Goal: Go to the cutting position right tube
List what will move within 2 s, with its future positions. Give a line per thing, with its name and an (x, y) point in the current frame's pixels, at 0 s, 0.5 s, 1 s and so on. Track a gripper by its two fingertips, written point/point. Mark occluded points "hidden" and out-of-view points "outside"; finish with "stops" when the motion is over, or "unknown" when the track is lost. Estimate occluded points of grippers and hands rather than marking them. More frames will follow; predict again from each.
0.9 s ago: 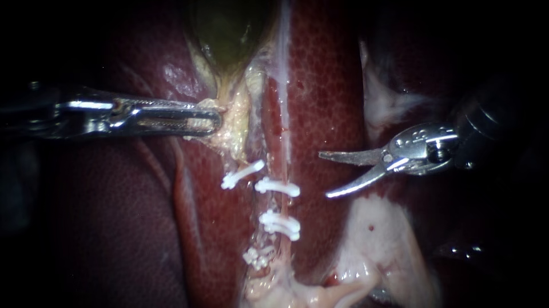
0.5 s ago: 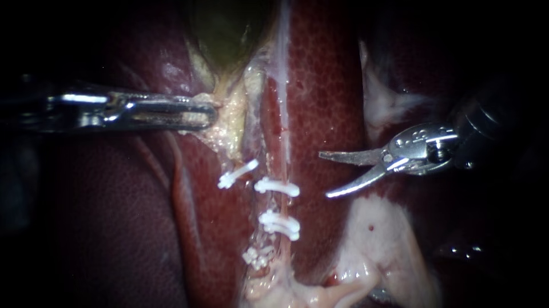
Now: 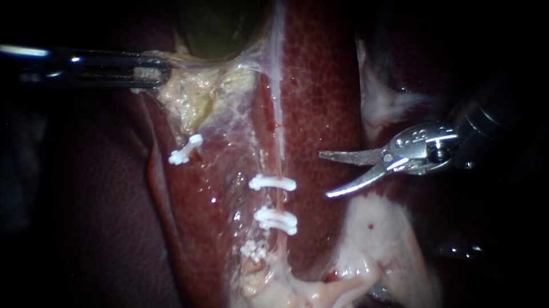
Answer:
thin pink tube with white clips: (279, 195) (279, 195) (279, 195) (274, 196) (267, 197)
right gripper: (319, 155)/(327, 195) (311, 164)/(317, 204) (288, 185)/(287, 221) (264, 192)/(261, 228) (243, 195)/(242, 229)

